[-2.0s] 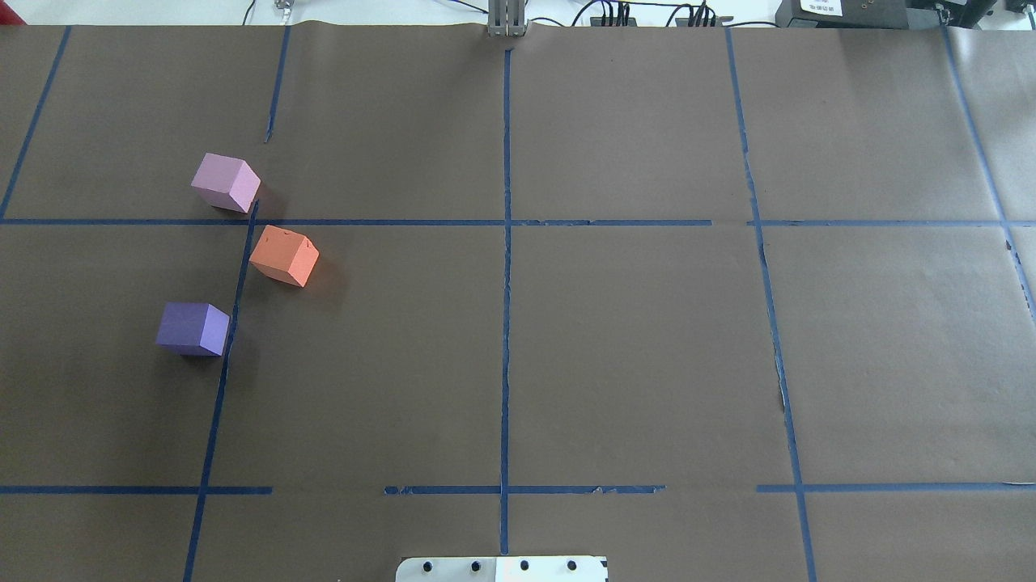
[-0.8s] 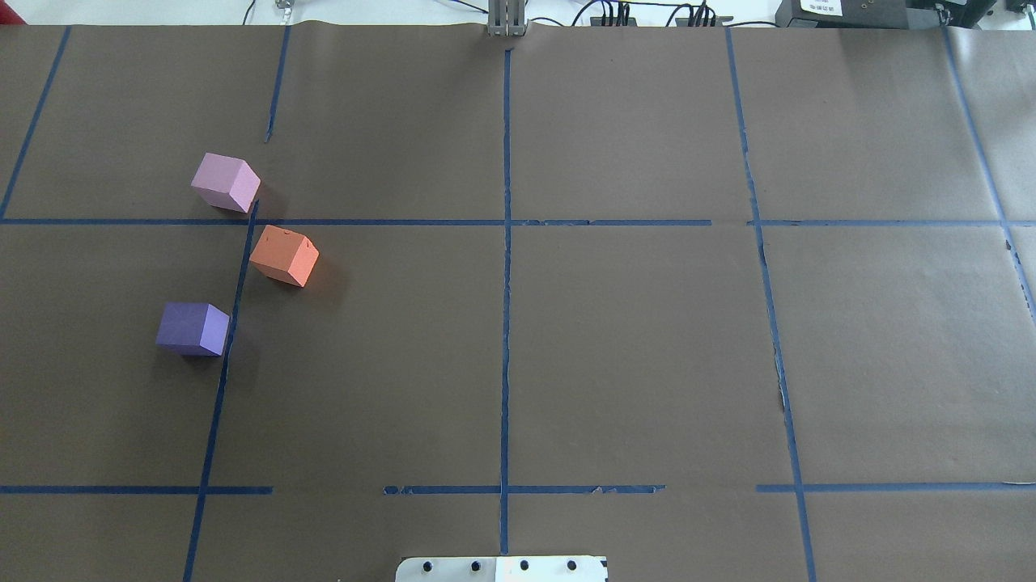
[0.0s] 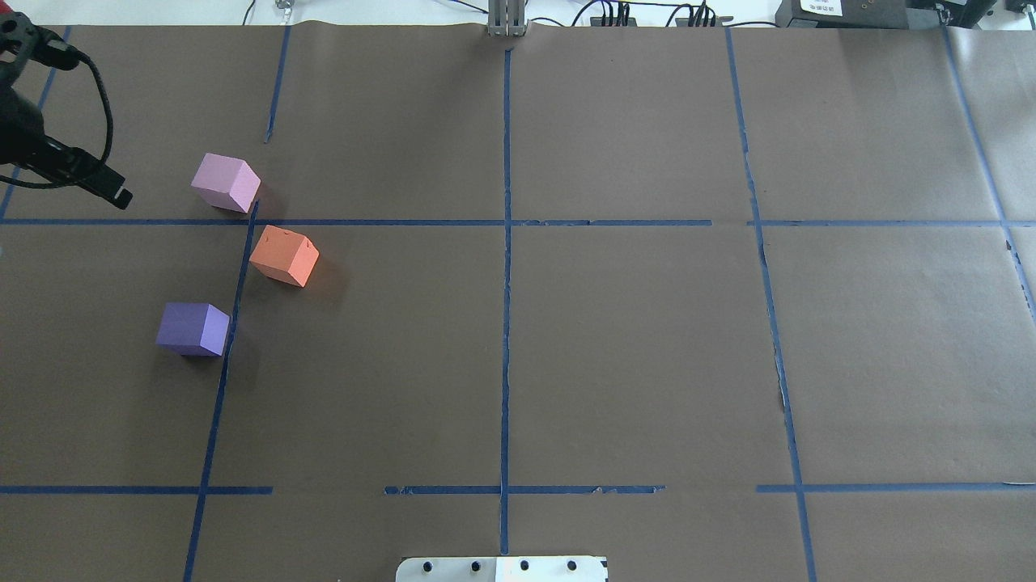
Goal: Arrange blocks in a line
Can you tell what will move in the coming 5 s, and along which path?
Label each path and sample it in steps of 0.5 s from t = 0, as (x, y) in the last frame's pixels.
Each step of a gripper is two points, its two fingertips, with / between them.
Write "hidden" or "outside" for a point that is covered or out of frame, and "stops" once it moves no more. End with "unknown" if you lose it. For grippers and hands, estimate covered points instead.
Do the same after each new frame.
orange block: (285, 255) (285, 255) (285, 255) (285, 255) (285, 255) (285, 255) (284, 253) (272, 228) (213, 202) (155, 177) (133, 191)
robot's left gripper: (99, 196)/(159, 217) (174, 218)/(232, 234) (223, 244)/(278, 257) (246, 245)/(299, 257) (247, 239)/(301, 251) (258, 252)/(310, 264) (260, 258)/(308, 270) (258, 240)/(291, 246) (202, 200)/(241, 207) (132, 182)/(173, 190) (114, 205)/(153, 208)

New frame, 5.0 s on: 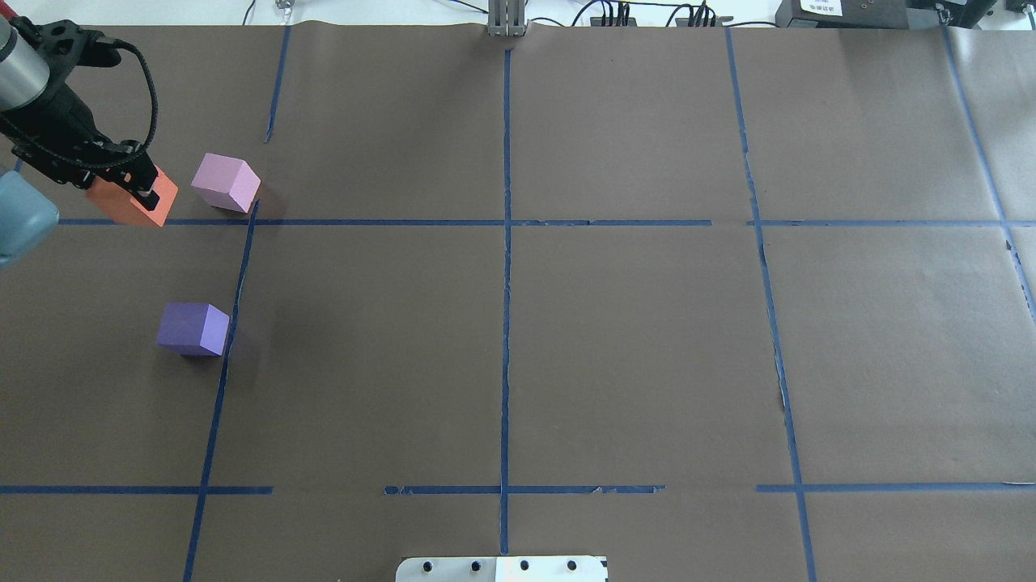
orange block: (131, 192) (150, 200) (174, 218) (184, 235) (190, 241) (196, 246) (201, 251) stops
robot's left gripper: (116, 206)/(154, 209) (143, 213)/(179, 214) (166, 236)/(200, 237) (167, 243)/(200, 245) (179, 252)/(212, 253) (182, 258)/(215, 259) (182, 259)/(215, 260) (169, 255)/(222, 257) (168, 244)/(221, 247) (145, 217)/(200, 217) (53, 150)/(113, 158)

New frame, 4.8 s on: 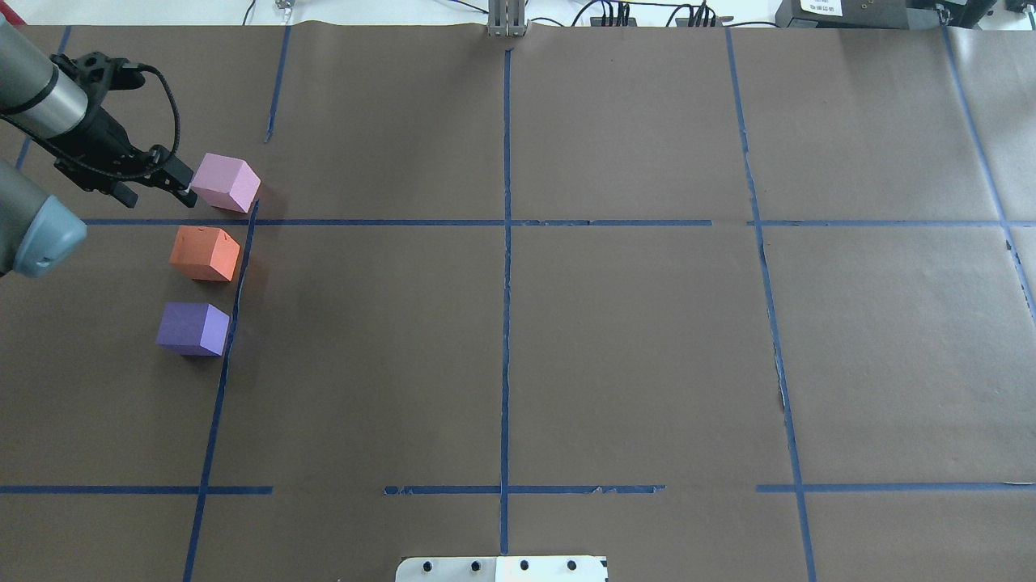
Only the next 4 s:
robot's left gripper: (113, 186)/(171, 188) outside/(18, 142) outside outside outside outside outside stops

